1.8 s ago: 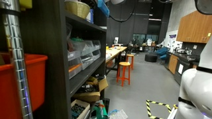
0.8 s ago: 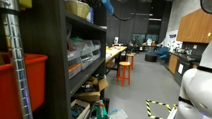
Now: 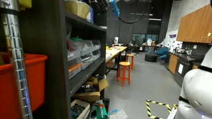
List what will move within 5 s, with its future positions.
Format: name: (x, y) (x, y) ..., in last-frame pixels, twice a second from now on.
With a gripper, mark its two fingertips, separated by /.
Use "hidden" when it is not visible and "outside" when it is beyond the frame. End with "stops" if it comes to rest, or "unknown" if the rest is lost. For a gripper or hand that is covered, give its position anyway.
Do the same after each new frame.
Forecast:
woven basket with plastic bag: (77, 9) (77, 9) (77, 9) (77, 9) (77, 9) (77, 8) (78, 7) (78, 6) hidden (100, 0) (104, 1)
gripper: (93, 15)/(87, 6) (94, 15)/(89, 7) (92, 14)/(89, 6) (93, 15)/(89, 5) (90, 16)/(87, 8) (87, 15)/(85, 11) (85, 14)/(85, 12) (85, 12)/(85, 10) (90, 3)/(89, 1) (100, 2)/(100, 1) (109, 6)/(108, 5)

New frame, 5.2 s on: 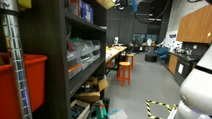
woven basket with plastic bag: (106, 1) (109, 7) (111, 13) (113, 23) (111, 32) (109, 37) (106, 39) (102, 37) (99, 36) (98, 35) (95, 34)
gripper: (111, 7)/(111, 6) (115, 11)/(115, 10) (116, 20)/(115, 19) (118, 28)/(118, 28) (115, 38)/(115, 37) (115, 41)/(114, 41) (111, 43)/(111, 42) (108, 42)/(108, 41) (105, 39)/(104, 38) (104, 38)/(104, 37) (103, 36)/(102, 35)

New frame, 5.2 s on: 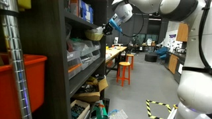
woven basket with plastic bag: (94, 35) (92, 37) (90, 38) (92, 36) (95, 34) (98, 33) (99, 33) (95, 34) (93, 36) (96, 36) (100, 37)
gripper: (101, 36)/(101, 36) (97, 38)/(97, 38) (97, 39)/(97, 39) (99, 36)/(98, 35) (102, 34)/(102, 34) (105, 33)/(105, 33) (106, 32)/(105, 32) (102, 33)/(101, 32) (99, 36)/(99, 36) (102, 37)/(101, 36) (107, 38)/(106, 38)

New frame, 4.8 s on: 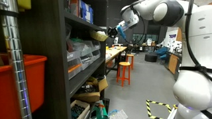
woven basket with plastic bag: (99, 36) (100, 38) (102, 41) (101, 42) (97, 43) (96, 41) (96, 40) (95, 39) (94, 37) (92, 36) (91, 36)
gripper: (105, 37)/(105, 37) (107, 41)/(106, 40) (107, 43)/(107, 42) (107, 44)/(107, 44) (102, 45)/(101, 44) (101, 43)/(101, 42) (101, 40)/(100, 40) (101, 39)/(100, 39) (101, 38)/(100, 38) (99, 35)/(99, 35) (98, 34)/(98, 34)

